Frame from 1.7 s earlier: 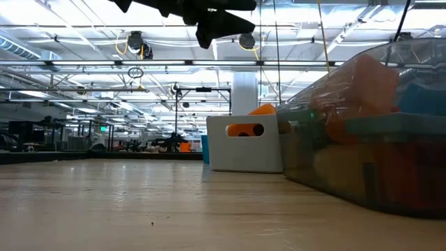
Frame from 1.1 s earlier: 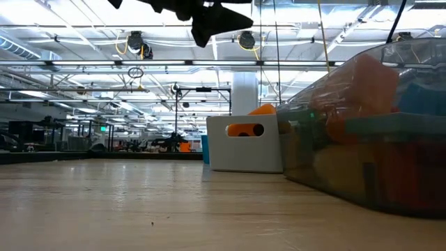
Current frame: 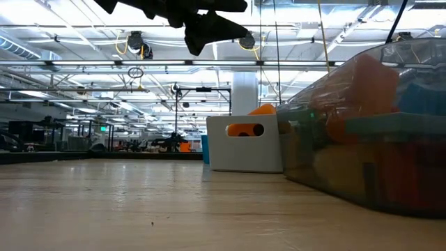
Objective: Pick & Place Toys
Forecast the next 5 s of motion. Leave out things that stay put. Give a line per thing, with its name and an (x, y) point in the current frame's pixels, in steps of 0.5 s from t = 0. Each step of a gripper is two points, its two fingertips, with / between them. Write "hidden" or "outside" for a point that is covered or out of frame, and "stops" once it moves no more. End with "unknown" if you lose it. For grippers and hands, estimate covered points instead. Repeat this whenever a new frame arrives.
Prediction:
green toy block: hidden hidden hidden hidden hidden hidden (415, 39) (420, 65) (424, 82) stops
robot's left gripper: (245, 32)/(243, 6) (244, 29)/(242, 2) (244, 28)/(242, 2) (244, 28)/(242, 2) (244, 28)/(242, 2) (244, 28)/(242, 2) (244, 28)/(242, 1) (244, 24)/outside (252, 5)/outside (250, 37)/(253, 17) (245, 54)/(250, 42)
robot's right gripper: outside outside outside outside outside outside (436, 31)/(415, 30) (413, 49)/(378, 49) (367, 19)/(339, 23) (337, 24)/(328, 28) (349, 69)/(345, 74)

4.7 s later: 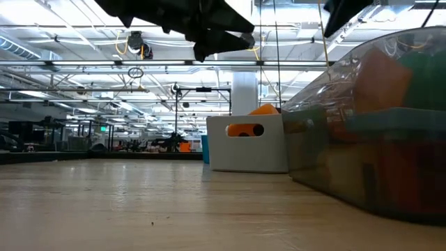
robot's left gripper: (249, 45)/(252, 28) (243, 60)/(248, 48) (240, 65)/(245, 55) (239, 66)/(245, 57) stops
robot's right gripper: (330, 30)/(325, 35) (367, 82)/(364, 88) (388, 124)/(388, 124) (397, 145)/(397, 145) (391, 155)/(391, 155) (378, 155)/(378, 155) (348, 151)/(348, 151) (337, 117)/(337, 117) (354, 129)/(357, 128) (352, 146)/(355, 143) (358, 158)/(359, 154)

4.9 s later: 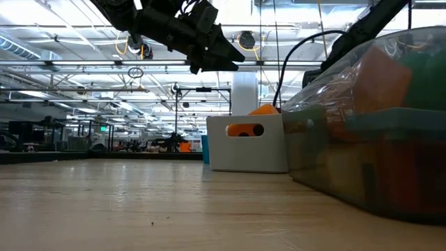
small white box: hidden hidden hidden hidden hidden hidden (300, 101) (300, 97) (293, 93) (289, 91) (282, 97)
robot's left gripper: (238, 68)/(244, 59) (238, 68)/(244, 59) (238, 68)/(244, 59) (238, 68)/(244, 59) (238, 66)/(245, 55) (245, 77)/(250, 62) (275, 90)/(282, 76) (285, 90)/(293, 76) (284, 92)/(292, 78) (284, 91)/(292, 78) (286, 89)/(288, 85)
robot's right gripper: (357, 156)/(359, 153) (354, 156)/(357, 156) (354, 157)/(355, 155) (354, 157)/(354, 155) (342, 135)/(343, 134) (310, 105)/(309, 101) (306, 100)/(306, 94) (307, 100)/(306, 92) (297, 93)/(296, 85) (292, 90)/(291, 82) (291, 90)/(291, 81)

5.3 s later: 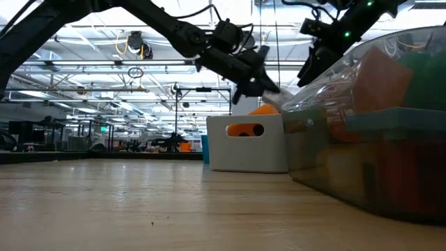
small white box: (278, 101) (217, 99) (217, 114) (218, 125) hidden hidden hidden hidden hidden hidden hidden
robot's left gripper: (277, 92)/(280, 88) (222, 90)/(223, 90) (222, 110)/(223, 110) (225, 118)/(225, 118) (223, 127)/(225, 127) (219, 119)/(222, 120) (197, 43)/(201, 42) (154, 29)/(157, 24) (141, 47)/(141, 39) (131, 60)/(130, 51) (132, 67)/(131, 59)
robot's right gripper: (297, 85)/(297, 77) (310, 70)/(313, 69) (305, 79)/(308, 80) (302, 87)/(305, 87) (302, 87)/(305, 87) (302, 87)/(305, 87) (283, 68)/(288, 69) (280, 22)/(284, 29) (304, 32)/(305, 36) (330, 42)/(330, 44) (333, 70)/(333, 70)

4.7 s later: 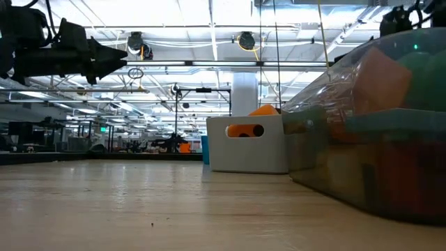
robot's left gripper: (130, 62)/(130, 53) (133, 67)/(132, 61) (135, 70)/(135, 70) (135, 72)/(135, 70) (131, 61)/(131, 59) (117, 30)/(115, 27) (116, 59)/(114, 58) stops
robot's right gripper: (333, 57)/(334, 58) (333, 73)/(333, 73) stops

